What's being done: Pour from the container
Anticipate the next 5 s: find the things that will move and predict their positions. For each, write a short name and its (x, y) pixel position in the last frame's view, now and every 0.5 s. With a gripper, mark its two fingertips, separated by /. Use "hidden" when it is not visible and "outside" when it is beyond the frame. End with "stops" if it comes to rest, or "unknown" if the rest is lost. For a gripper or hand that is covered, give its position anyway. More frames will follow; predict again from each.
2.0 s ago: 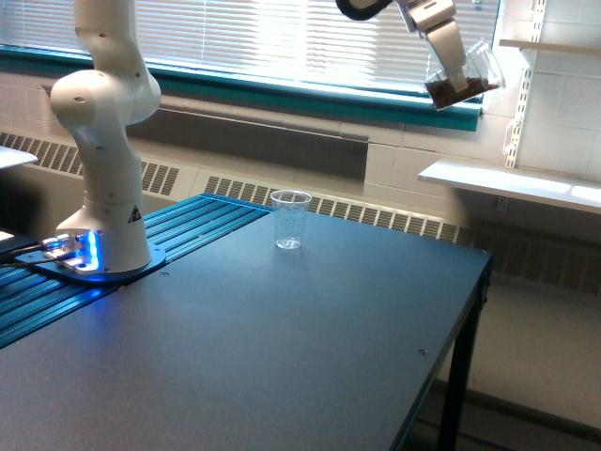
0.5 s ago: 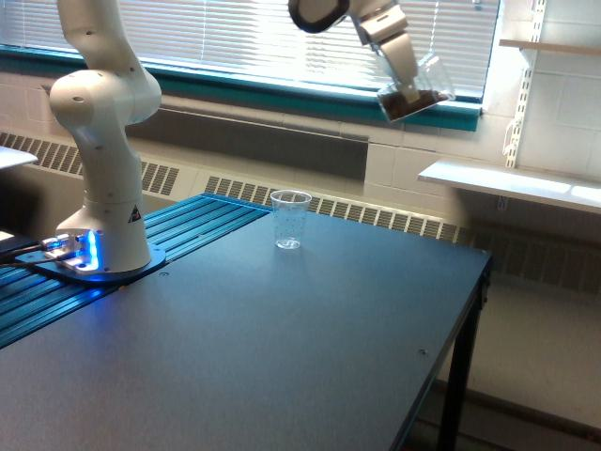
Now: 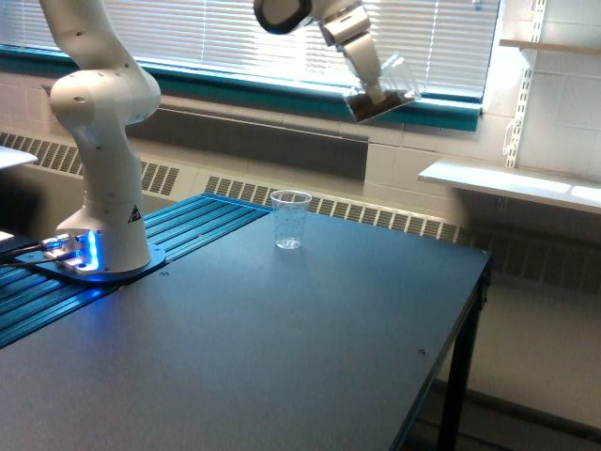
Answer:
clear plastic cup: (382, 89) (342, 96) (312, 107) (296, 110) (285, 110) (276, 109) (267, 110) (262, 116) (259, 124) (256, 133) (253, 142)
dark red beans: (373, 104) (332, 110) (302, 121) (288, 123) (276, 122) (267, 120) (258, 121) (252, 127) (250, 135) (247, 142) (243, 150)
white robot gripper: (378, 101)/(378, 86) (338, 107)/(339, 93) (308, 118)/(310, 104) (293, 120)/(294, 106) (281, 119)/(283, 107) (273, 118)/(274, 106) (265, 120)/(266, 107) (259, 126)/(260, 114) (255, 135)/(257, 122) (252, 142)/(254, 130) (248, 151)/(251, 139)

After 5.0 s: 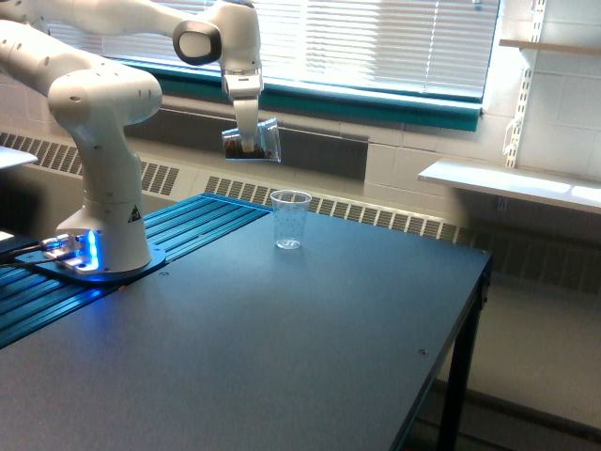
clear plastic cup: (253, 142) (250, 152) (247, 159) (246, 163) (253, 163) (257, 162) (258, 163) stops
dark red beans: (243, 150) (240, 161) (239, 166) (240, 171) (245, 170) (250, 171) (254, 178) (269, 204) (283, 229) (290, 239) (290, 238)
white robot gripper: (248, 151)/(251, 139) (245, 161)/(247, 148) (242, 168)/(244, 155) (241, 172)/(243, 159) (249, 171)/(248, 159) (254, 170)/(251, 158) (255, 171)/(252, 159) (256, 171)/(252, 159) stops

